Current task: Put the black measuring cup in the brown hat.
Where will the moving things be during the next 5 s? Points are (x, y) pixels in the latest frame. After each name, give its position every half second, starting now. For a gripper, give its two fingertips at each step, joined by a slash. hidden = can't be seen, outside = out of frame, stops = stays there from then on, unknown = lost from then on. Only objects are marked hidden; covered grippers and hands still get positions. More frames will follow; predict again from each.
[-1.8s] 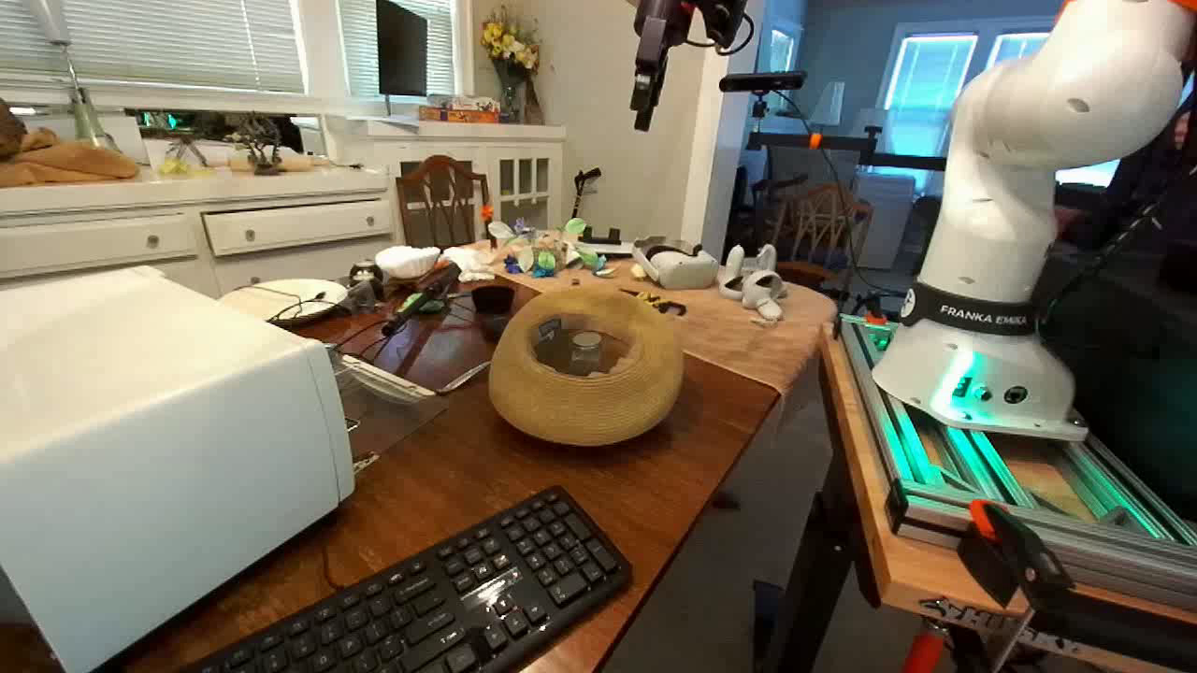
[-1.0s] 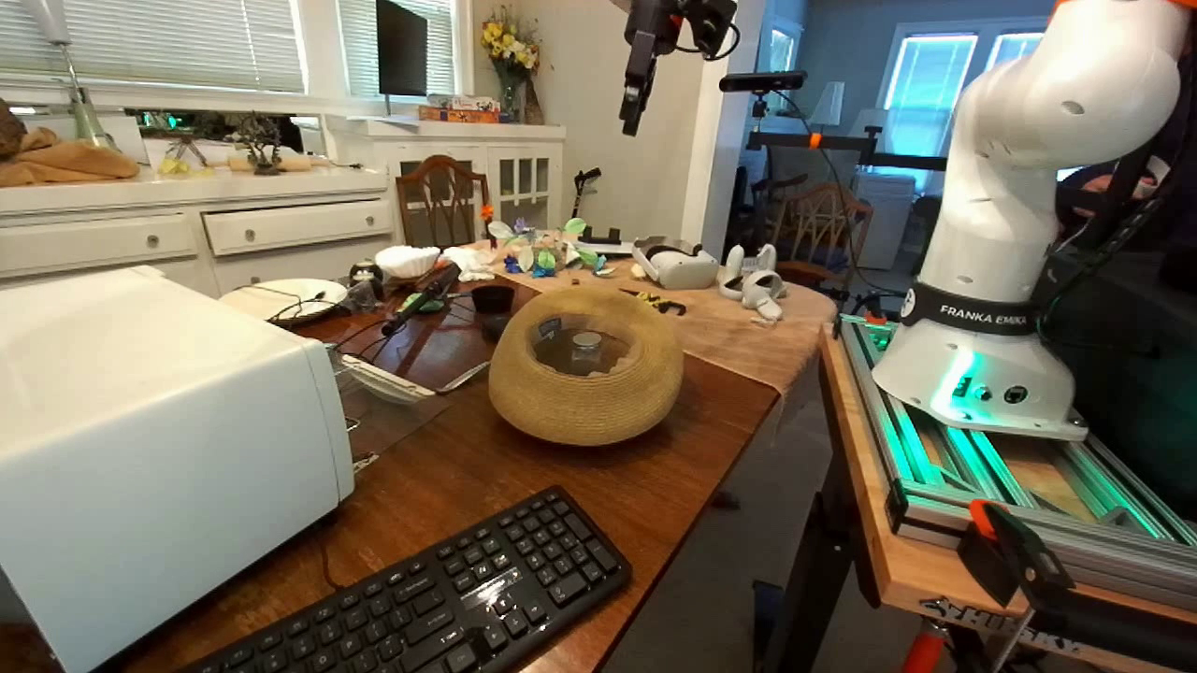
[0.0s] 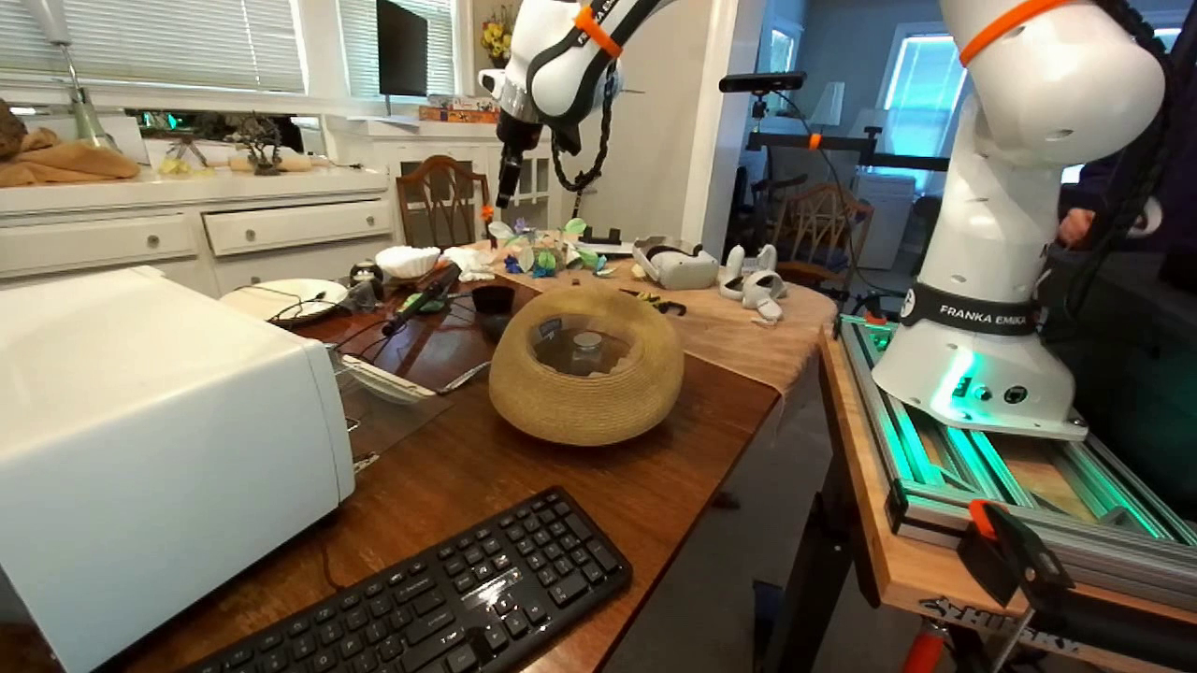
black measuring cup: (488, 299) (488, 299) (488, 299) (488, 299) (488, 299) (488, 299) (488, 299) (488, 298) (486, 295) (486, 291) (505, 274)
gripper: (502, 180)/(501, 205) (501, 172)/(499, 197) (496, 205)/(495, 231) (476, 252)/(477, 278) (459, 260)/(462, 285) (459, 262)/(462, 287) (465, 276)/(469, 300) (469, 291)/(471, 304) (469, 296)/(470, 301) (459, 289)/(460, 295) (466, 286)/(467, 292)

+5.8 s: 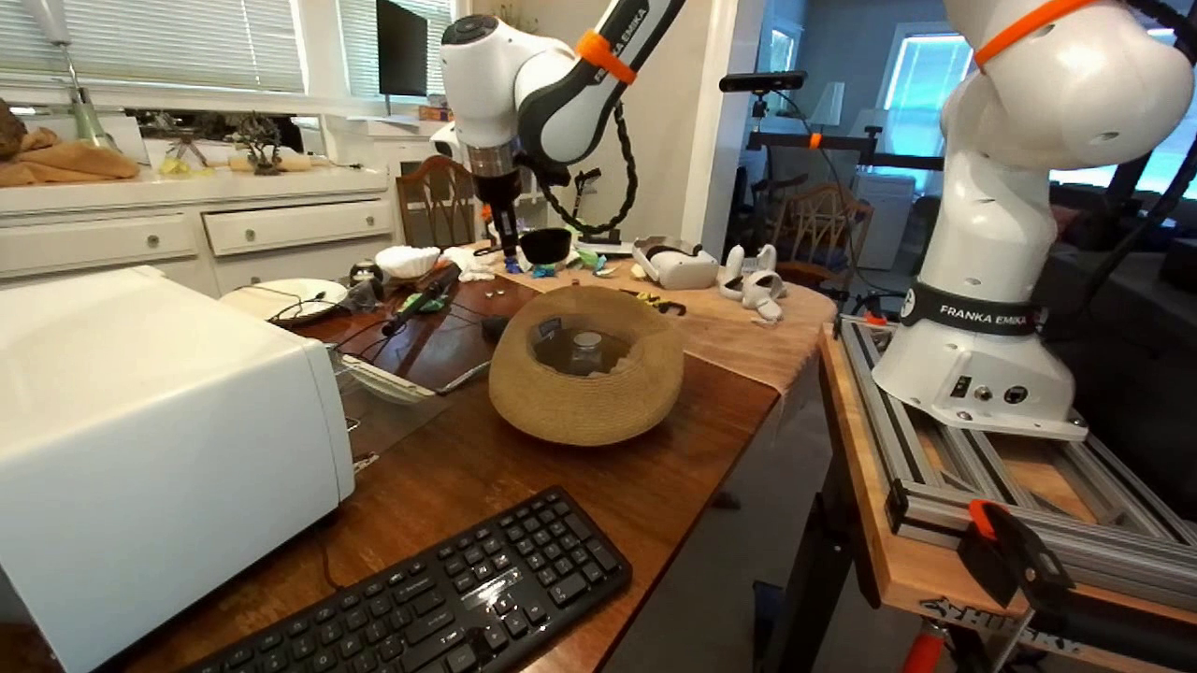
black measuring cup: (537, 247) (580, 254) (621, 271) (631, 280) (608, 277) (587, 275) (582, 301) (577, 328) (575, 345) stops
gripper: (506, 246)/(509, 254) (537, 239)/(539, 250) (598, 268)/(599, 280) (587, 249)/(588, 261) (569, 238)/(570, 249) (559, 256)/(558, 267) (551, 292)/(551, 303) (543, 314)/(543, 324) (545, 318)/(546, 334) (548, 300)/(550, 340) (555, 264)/(549, 303)

